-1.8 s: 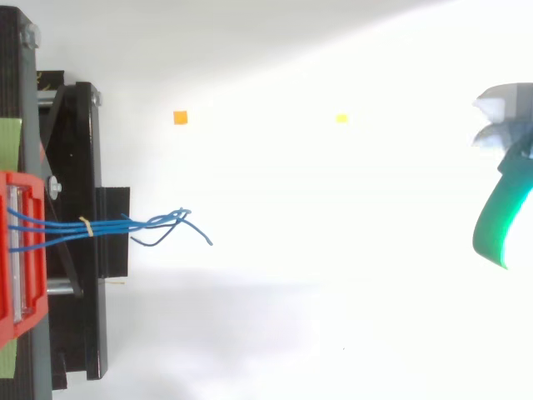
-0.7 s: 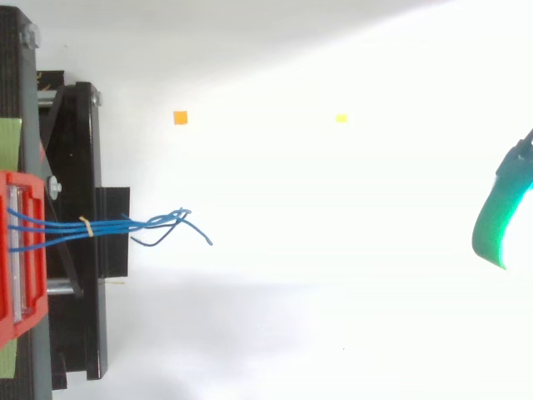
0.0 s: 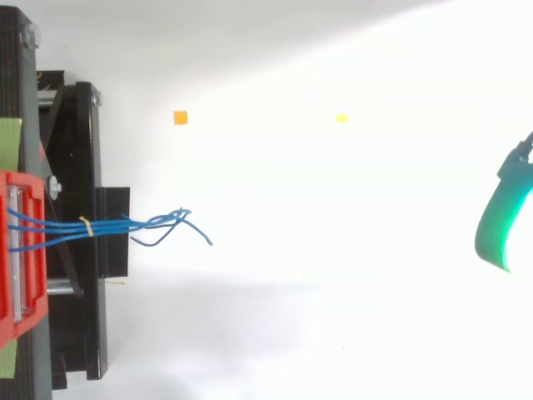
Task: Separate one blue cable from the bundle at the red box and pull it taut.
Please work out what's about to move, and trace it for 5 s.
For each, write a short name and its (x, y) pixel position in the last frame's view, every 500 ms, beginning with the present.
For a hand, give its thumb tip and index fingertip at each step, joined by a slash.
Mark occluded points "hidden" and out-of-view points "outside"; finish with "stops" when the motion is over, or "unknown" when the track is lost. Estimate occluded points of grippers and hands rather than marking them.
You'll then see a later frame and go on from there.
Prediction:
five-fingered robot hand: (531, 379)/(514, 267) (531, 379)/(513, 270) (531, 292)/(497, 159) (531, 217)/(477, 73) (531, 208)/(372, 79) (475, 222)/(292, 93) (371, 220)/(222, 102) (320, 224)/(197, 121) (269, 228)/(172, 140) (226, 231)/(147, 159) (188, 234)/(124, 177)

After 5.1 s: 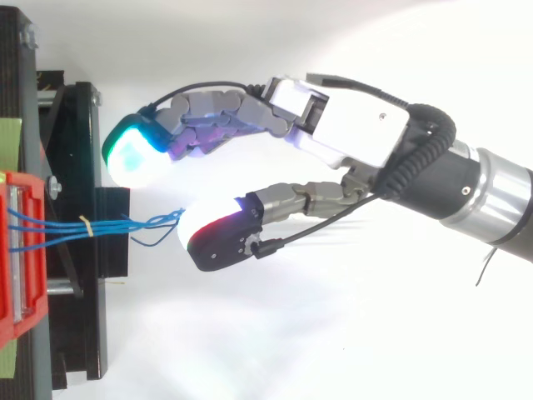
five-fingered robot hand: (181, 234)/(119, 181) (154, 247)/(97, 199) (147, 259)/(87, 217) (144, 270)/(92, 236) (142, 280)/(97, 255) (138, 291)/(94, 265) (130, 305)/(89, 278) (126, 300)/(89, 275) (126, 281)/(92, 260) (126, 263)/(96, 245) (125, 259)/(97, 243)

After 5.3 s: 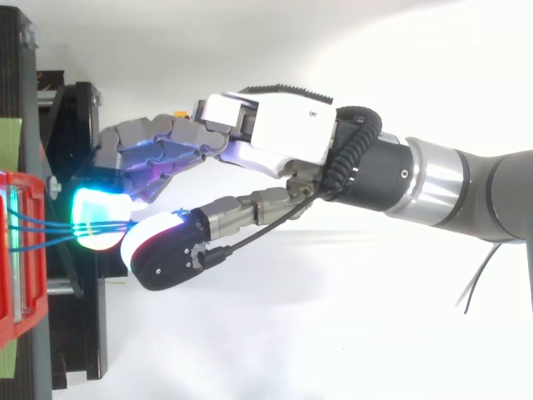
five-fingered robot hand: (124, 258)/(97, 244) (118, 257)/(93, 248) (113, 269)/(89, 257) (109, 283)/(84, 272) (106, 275)/(84, 270) (106, 264)/(86, 262) (106, 252)/(87, 249) (104, 255)/(88, 252) (102, 262)/(89, 259) (94, 257)/(86, 259) (88, 248)/(82, 258)

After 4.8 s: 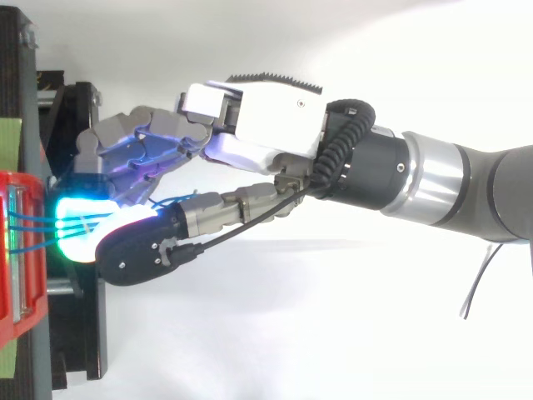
blue cable: (110, 215) (112, 221) (111, 228) (111, 235) (110, 248) (112, 252) (113, 258) stops
blue cable: (113, 223) (113, 229) (113, 237) (113, 246) (112, 261) (112, 267) (112, 274) stops
blue cable with yellow tie: (99, 230) (99, 236) (100, 244) (101, 255) (103, 273) (104, 283) (105, 295) (106, 301) (106, 303) (107, 310) (107, 309)
five-fingered robot hand: (89, 255)/(82, 257) (87, 238)/(83, 261) (86, 253)/(86, 267) (90, 269)/(88, 271) (95, 291)/(90, 281) (111, 306)/(102, 286) (121, 322)/(108, 294) (119, 329)/(111, 299) (112, 328)/(114, 301) (128, 341)/(118, 304) (112, 326)/(119, 304)

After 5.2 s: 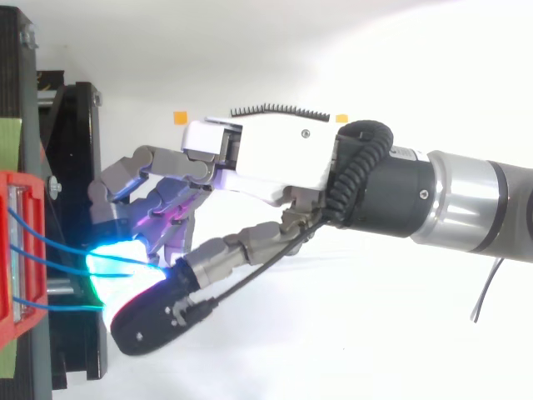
blue cable: (113, 258) (112, 260) (112, 265) (116, 270) (122, 279) (123, 287) (125, 287) (126, 288) (126, 292) (135, 289) (144, 286)
blue cable: (112, 274) (110, 264) (109, 273) (108, 290) (107, 310) (107, 314) (108, 313) (108, 313) (107, 318) (105, 307) (104, 296)
blue cable with yellow tie: (107, 308) (107, 310) (107, 312) (107, 315) (107, 321) (108, 326) (108, 326) (108, 328) (107, 334) (107, 331) (108, 327)
five-fingered robot hand: (105, 320)/(120, 304) (93, 302)/(120, 307) (91, 299)/(118, 309) (95, 309)/(118, 314) (110, 337)/(123, 322) (126, 351)/(131, 325) (145, 354)/(141, 324) (152, 352)/(148, 325) (117, 323)/(147, 333) (122, 324)/(151, 329) (127, 325)/(154, 326)

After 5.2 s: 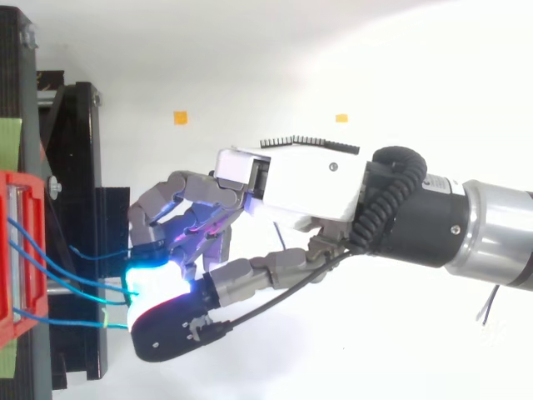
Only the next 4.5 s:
blue cable: (148, 285) (150, 288) (153, 288) (171, 277) (187, 254) (189, 254) (191, 254) (194, 253) (192, 258) (192, 262)
five-fingered robot hand: (129, 325)/(155, 324) (145, 327)/(161, 325) (155, 333)/(169, 326) (201, 327)/(209, 317) (236, 299)/(238, 288) (232, 300)/(234, 288) (229, 300)/(230, 288) (229, 298)/(229, 287) (229, 304)/(228, 291) (232, 304)/(233, 295)

